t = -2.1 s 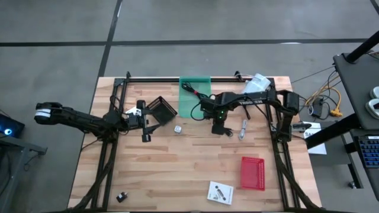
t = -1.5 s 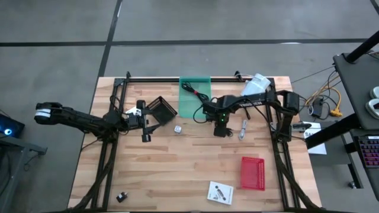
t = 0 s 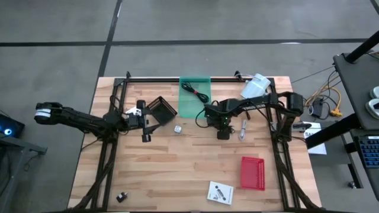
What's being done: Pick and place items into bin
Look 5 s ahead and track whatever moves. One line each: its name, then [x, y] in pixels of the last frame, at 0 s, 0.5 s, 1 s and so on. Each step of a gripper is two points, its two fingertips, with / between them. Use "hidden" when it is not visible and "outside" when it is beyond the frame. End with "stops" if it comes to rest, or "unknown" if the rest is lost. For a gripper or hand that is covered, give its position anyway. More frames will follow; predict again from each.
small black coiled cable: [227, 130] [213, 124] [198, 125] [195, 122] [199, 103] [200, 92] [199, 84] [197, 80] stops
robot's right gripper: [218, 128]/[218, 128] [208, 124]/[208, 124] [195, 125]/[195, 125] [194, 121]/[194, 121] [198, 99]/[199, 99] [198, 91]/[198, 91] [198, 80]/[198, 80] [196, 78]/[197, 78] [195, 78]/[196, 78] [195, 79]/[196, 77] [202, 83]/[205, 79]

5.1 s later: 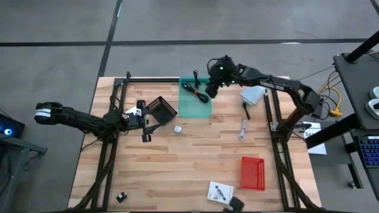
white coiled cable: [243, 130] [243, 130] [243, 130] [243, 130] [243, 130] [242, 130] [241, 130] [238, 129] [226, 125] [215, 121] [205, 117]
robot's right gripper: [206, 85]/[208, 81] [221, 103]/[224, 100] [240, 121]/[242, 120] [242, 127]/[245, 124] [240, 127]/[245, 124] [243, 128]/[247, 126] [243, 128]/[244, 127] [230, 127]/[230, 127] [212, 124]/[213, 123] [204, 118]/[204, 118] [200, 114]/[200, 114]

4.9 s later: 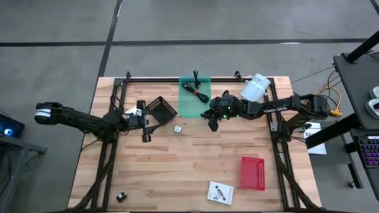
white coiled cable: [205, 117] [204, 114] [203, 103] [202, 97] [202, 95] [202, 95] [202, 95] [201, 96] [201, 97] [201, 94] [200, 90]
robot's left gripper: [162, 113]/[163, 122] [162, 113]/[163, 122] [162, 113]/[163, 122] [162, 113]/[163, 122] [162, 113]/[164, 123] [155, 116]/[155, 124] [152, 119]/[153, 127] stops
robot's right gripper: [201, 115]/[201, 115] [199, 111]/[199, 111] [199, 99]/[199, 99] [200, 92]/[200, 92] [200, 92]/[200, 91] [200, 92]/[200, 92] [200, 92]/[200, 92] [200, 92]/[200, 92] [199, 94]/[199, 93] [194, 91]/[194, 91] [193, 86]/[193, 86]

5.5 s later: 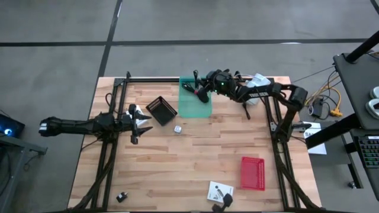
white coiled cable: [200, 85] [201, 82] [201, 82] [200, 84] [200, 84] [199, 85] [199, 85] [200, 81] [200, 77] [199, 80] [197, 90]
robot's right gripper: [198, 80]/[198, 79] [200, 77]/[200, 77] [199, 78]/[199, 77] [199, 79]/[199, 79] [198, 81]/[199, 81] [196, 83]/[197, 83] [196, 83]/[197, 83] [201, 75]/[201, 74] [199, 71]/[199, 71] [198, 73]/[200, 70] [197, 77]/[200, 74]

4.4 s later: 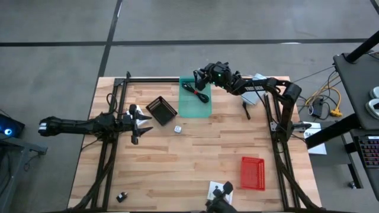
white coiled cable: [199, 78] [197, 90] stops
robot's right gripper: [198, 72]/[200, 70] [198, 76]/[200, 73] [204, 89]/[205, 86] [219, 100]/[220, 98] [224, 112]/[226, 111] [234, 118]/[235, 117] [240, 120]/[244, 118] [244, 120]/[250, 118] [244, 119]/[250, 117] stops

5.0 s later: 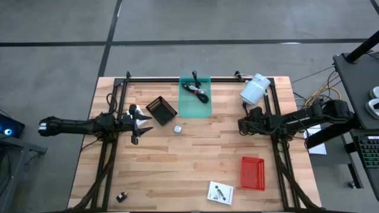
short black adapter cable: [246, 111] [246, 111] [246, 111] [243, 112] [232, 111] [224, 107] [217, 106] [211, 101] [203, 99] [196, 100] [193, 103]
robot's right gripper: [245, 117]/[251, 116] [246, 117]/[250, 117] [248, 118]/[248, 118] [245, 120]/[246, 120] [236, 118]/[236, 117] [229, 114]/[229, 114] [224, 111]/[224, 111] [216, 106]/[216, 106] [210, 103]/[210, 102] [201, 103]/[201, 103] [202, 106]/[202, 106]

